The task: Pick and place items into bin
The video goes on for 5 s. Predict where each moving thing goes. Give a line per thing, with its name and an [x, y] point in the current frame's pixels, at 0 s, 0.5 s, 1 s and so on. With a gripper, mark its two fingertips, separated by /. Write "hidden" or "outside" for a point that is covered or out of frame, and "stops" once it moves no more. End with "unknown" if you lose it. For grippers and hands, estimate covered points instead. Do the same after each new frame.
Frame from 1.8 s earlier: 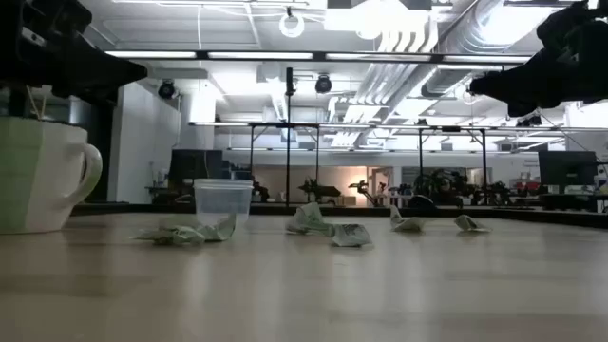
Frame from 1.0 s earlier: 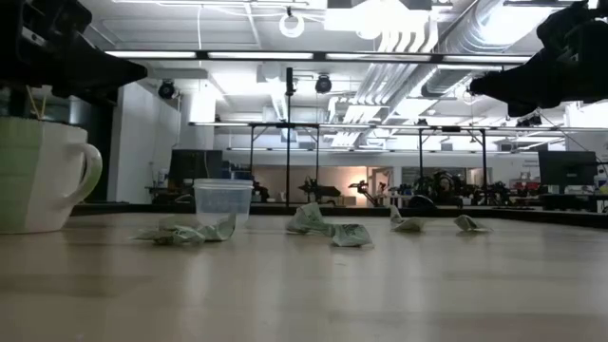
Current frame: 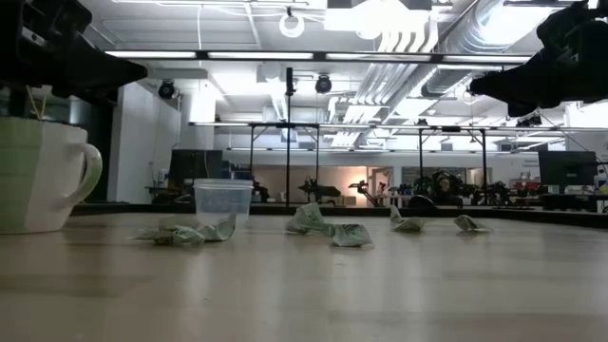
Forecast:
crumpled banknote: [472, 224] [472, 224] [472, 224] [472, 224] [472, 224] [472, 224] [472, 224] [472, 224] [471, 225] [471, 221] [489, 157]
robot's right gripper: [472, 86]/[472, 87] [472, 86]/[472, 87] [473, 84]/[473, 85] [473, 86]/[473, 87] [465, 111]/[463, 124] [454, 120]/[450, 127] [434, 135]/[429, 140] [440, 182]/[435, 183] [473, 225]/[466, 223] [472, 229]/[470, 229] [462, 158]/[462, 159]

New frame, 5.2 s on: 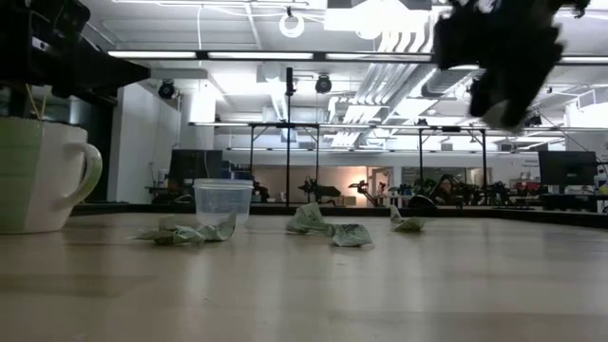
crumpled banknote: [397, 217] [397, 217] [397, 217] [397, 217] [397, 217] [397, 217] [397, 217] [396, 216] [447, 174] hidden hidden
robot's right gripper: [511, 126]/[510, 128] outside outside [574, 152]/[559, 160] [398, 176]/[407, 169] [374, 193]/[394, 194] [386, 223]/[406, 221] [394, 225]/[397, 225] [437, 188]/[437, 188] outside outside

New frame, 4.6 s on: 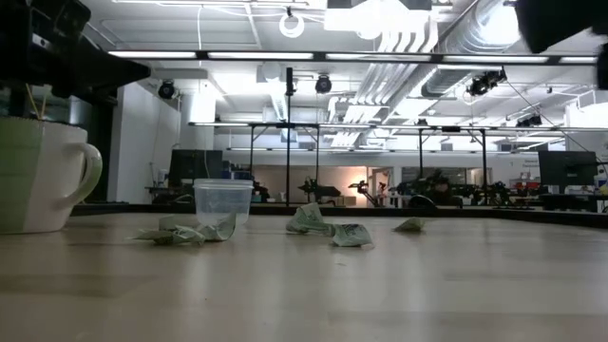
crumpled banknote: [409, 225] [409, 225] [409, 225] [409, 225] [409, 225] [459, 190] hidden hidden hidden hidden hidden
robot's right gripper: outside outside [464, 125]/[470, 135] [407, 194]/[410, 193] [414, 235]/[407, 229] [448, 222]/[448, 222] outside outside [432, 88]/[426, 94] [303, 139]/[308, 141] [302, 205]/[309, 203]

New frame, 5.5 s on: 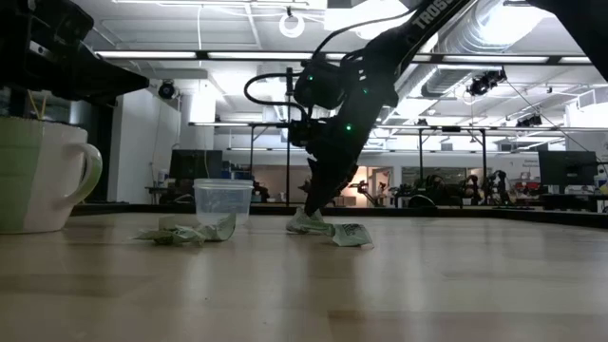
crumpled banknote: [310, 215] [302, 215] [277, 214] [277, 210] [274, 194] [272, 178] [265, 163] [238, 155] [223, 198] [219, 204] [214, 211]
robot's right gripper: [307, 212]/[312, 213] [298, 204]/[298, 204] [262, 142]/[262, 142] [273, 193]/[279, 196] [273, 214]/[280, 214] [277, 216]/[277, 216] [265, 146]/[265, 146] [242, 154]/[242, 154] [237, 144]/[239, 145] [245, 138]/[248, 146] [299, 202]/[298, 202]

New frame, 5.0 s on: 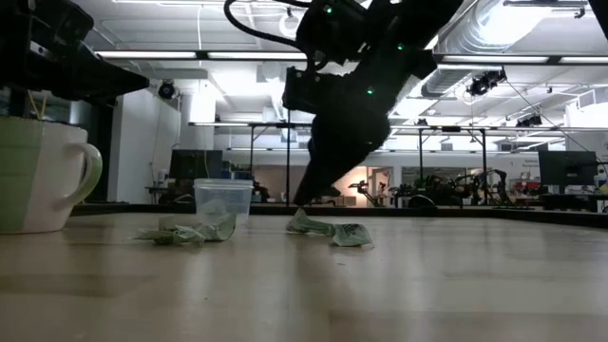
crumpled banknote: [309, 223] [309, 223] [283, 202] [242, 165] [237, 150] [233, 167] [229, 193] [226, 213] stops
crumpled banknote: [351, 235] [351, 235] [351, 235] [351, 235] [351, 235] [351, 235] [351, 235] [351, 235] [351, 235] [340, 232] [246, 153]
robot's right gripper: [299, 202]/[298, 202] [309, 228]/[309, 224] [291, 225]/[291, 224] [227, 137]/[227, 137] [227, 136]/[227, 136] [225, 136]/[227, 138] [223, 109]/[226, 121] [312, 194]/[307, 203] [353, 223]/[347, 224] [354, 225]/[353, 225] [238, 139]/[238, 139]

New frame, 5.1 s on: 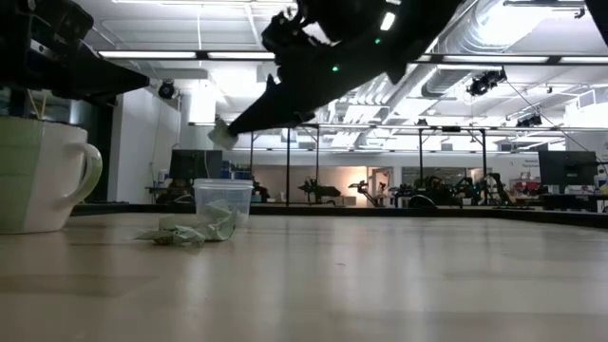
crumpled banknote: [223, 134] [215, 157] [221, 203] stops
crumpled banknote: [217, 229] [217, 229] [217, 229] [217, 229] [217, 229] [217, 229] [217, 229] [217, 229] [225, 218] [232, 207] [240, 197]
robot's left gripper: [146, 82]/[143, 80] [146, 82]/[143, 80] [145, 84]/[142, 81] [146, 82]/[143, 80] [146, 76]/[143, 74] [163, 25]/[149, 2] [235, 76]/[225, 57] [242, 159]/[230, 146] [244, 220]/[228, 221] [241, 226]/[231, 228] [258, 192]/[255, 193]
robot's right gripper: [232, 129]/[232, 129] [220, 147]/[221, 147] [260, 143]/[260, 147] [408, 74]/[408, 75] [469, 66]/[469, 66] [467, 92]/[467, 92] [467, 92]/[467, 92] [468, 92]/[468, 92] [467, 99]/[467, 99] stops

